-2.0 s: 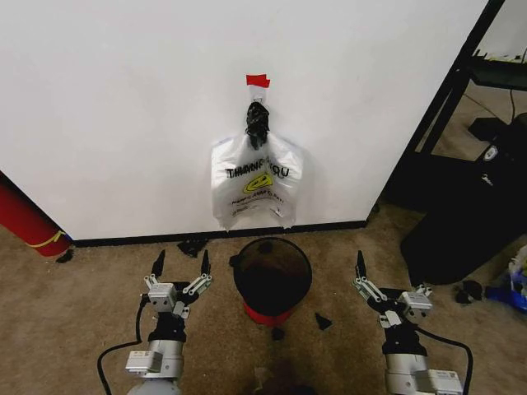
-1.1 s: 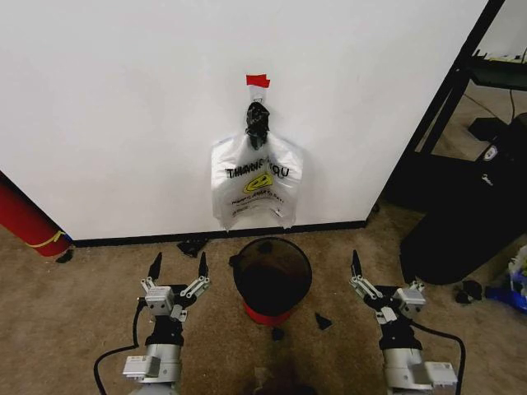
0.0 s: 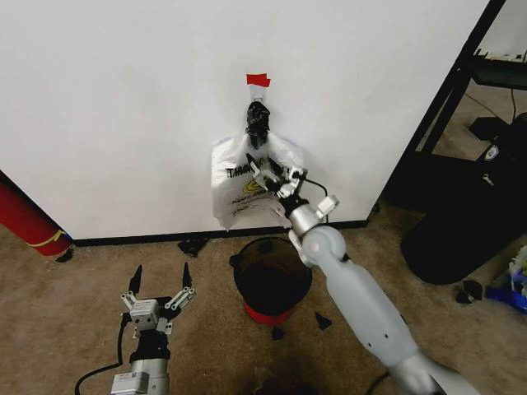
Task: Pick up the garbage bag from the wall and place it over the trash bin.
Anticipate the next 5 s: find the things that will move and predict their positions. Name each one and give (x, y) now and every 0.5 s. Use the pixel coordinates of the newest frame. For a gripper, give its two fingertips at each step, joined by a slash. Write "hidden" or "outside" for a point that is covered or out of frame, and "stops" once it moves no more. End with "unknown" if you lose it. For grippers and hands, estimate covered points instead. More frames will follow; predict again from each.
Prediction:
robot's left gripper: (142, 267)/(184, 263) (143, 269)/(185, 265) (141, 269)/(183, 265) (142, 269)/(183, 265) (142, 269)/(184, 265) (144, 270)/(186, 266) (145, 270)/(186, 265) (150, 269)/(190, 265) (151, 269)/(192, 265) stops
robot's right gripper: (269, 161)/(250, 159) (268, 149)/(254, 141) (265, 137)/(257, 129) (262, 136)/(256, 129) (264, 136)/(259, 131) (263, 134)/(262, 133) (264, 137)/(264, 137) (266, 162)/(266, 162) (266, 176)/(266, 176) (269, 165)/(263, 163) (267, 146)/(253, 134)

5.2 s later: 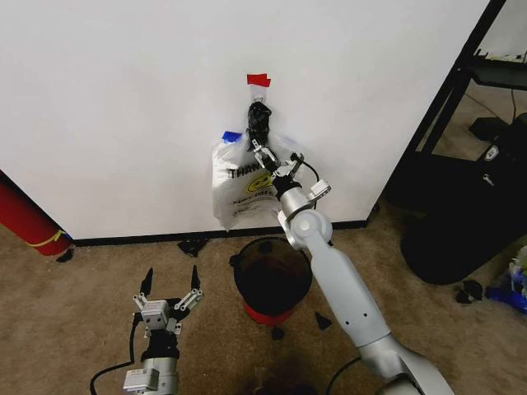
translucent plastic bag with blue tape: (258, 174) (257, 175) (256, 175) (256, 175) (257, 176) (257, 177) (259, 178) (265, 179) (277, 187) (284, 194) (289, 199)
robot's left gripper: (153, 270)/(193, 266) (153, 269)/(193, 265) (153, 269)/(193, 265) (154, 269)/(193, 265) (156, 270)/(195, 266) (159, 270)/(197, 267) (162, 269)/(201, 266) (168, 267)/(207, 265) (177, 267)/(215, 266) (179, 267)/(217, 266) (183, 266)/(220, 265)
robot's right gripper: (265, 147)/(251, 134) (259, 143)/(253, 136) (256, 142)/(254, 140) (257, 141)/(257, 141) (260, 153)/(260, 153) (263, 167)/(263, 167) (268, 185)/(268, 185) (276, 202)/(276, 202) (289, 231)/(289, 231) (310, 248)/(310, 248) (317, 264)/(317, 264)

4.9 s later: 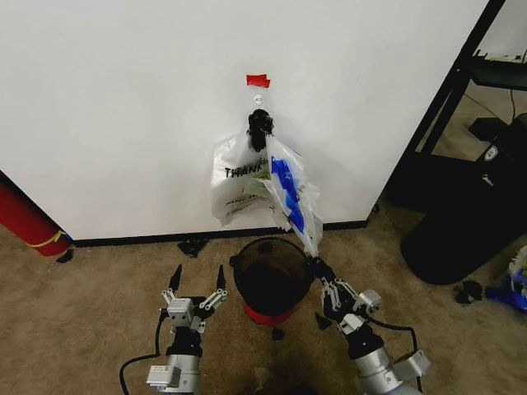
robot's left gripper: (182, 266)/(219, 265) (203, 249)/(240, 247) (245, 215)/(279, 216) (254, 185)/(287, 189) (274, 202)/(302, 206) (283, 202)/(297, 204) (293, 204)/(294, 204) (290, 191)/(290, 191) (288, 198)/(288, 198) stops
robot's right gripper: (317, 262)/(317, 262) (325, 267)/(324, 267) (318, 263)/(318, 263) (317, 259)/(317, 259) (317, 259)/(317, 259) (320, 259)/(320, 259) (322, 257)/(322, 257) (342, 246)/(335, 248) (367, 197)/(341, 208) (325, 171)/(301, 199) (296, 177)/(284, 202)

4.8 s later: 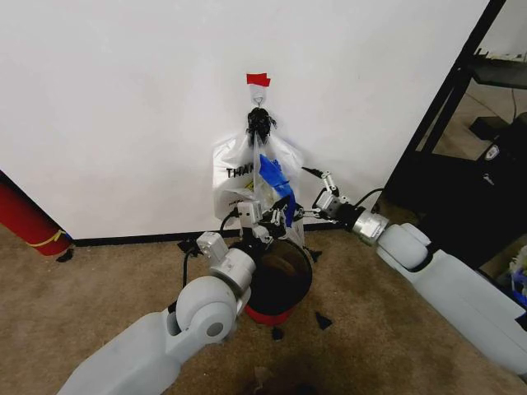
translucent plastic bag with blue tape: (280, 193) (280, 192) (280, 191) (281, 190) (281, 193) (277, 200) (278, 209) (278, 243) (272, 211) (270, 214) (275, 234)
robot's left gripper: (287, 198)/(288, 198) (286, 194)/(286, 194) (283, 199)/(284, 199) (278, 199)/(278, 199) (246, 201)/(246, 201) (234, 227)/(234, 227) (232, 246)/(232, 246) (222, 263)/(222, 263) (201, 214)/(201, 214) (189, 203)/(189, 203) (211, 250)/(212, 250)
robot's right gripper: (303, 171)/(287, 197) (284, 173)/(274, 194) (285, 186)/(282, 190) (296, 175)/(296, 175) (330, 188)/(330, 188) (324, 202)/(324, 202) (332, 228)/(332, 228) (336, 244)/(336, 244) (341, 204)/(341, 204) (343, 205)/(343, 205) (337, 232)/(337, 232)

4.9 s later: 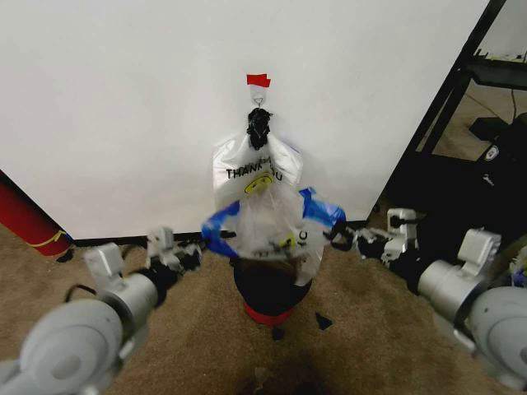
translucent plastic bag with blue tape: (276, 230) (274, 251) (274, 267) (278, 272) (278, 275) (277, 278) (275, 281) (274, 275) (274, 272) (275, 278) (275, 279)
robot's left gripper: (207, 238)/(207, 238) (205, 259)/(205, 258) (235, 273)/(235, 273) (239, 279)/(239, 279) (234, 300)/(235, 300) (231, 311)/(231, 311) (226, 313)/(226, 313) (224, 308)/(224, 308) (225, 301)/(225, 301) (224, 305)/(232, 304) (218, 305)/(244, 303)
robot's right gripper: (340, 222)/(340, 222) (332, 244)/(332, 244) (322, 255)/(321, 255) (330, 274)/(329, 274) (341, 287)/(340, 287) (336, 298)/(336, 298) (325, 296)/(324, 296) (319, 284)/(318, 284) (317, 274)/(317, 274) (328, 278)/(323, 277) (346, 276)/(326, 274)

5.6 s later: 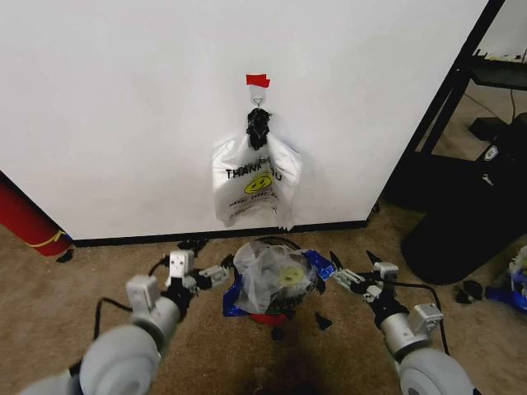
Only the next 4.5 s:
robot's left gripper: (197, 254)/(230, 256) (225, 224)/(251, 231) (245, 229)/(268, 239) (238, 236)/(259, 250) (248, 241)/(270, 257) (251, 226)/(274, 240) (257, 234)/(274, 246) (263, 243)/(269, 248) (263, 244)/(264, 245) (243, 250)/(243, 250)
robot's right gripper: (365, 253)/(333, 254) (395, 247)/(360, 247) (397, 251)/(360, 250) (393, 241)/(358, 239) (392, 244)/(357, 241) (390, 245)/(355, 243) (391, 245)/(356, 243) (391, 246)/(355, 244) (391, 246)/(356, 244) (394, 245)/(362, 239)

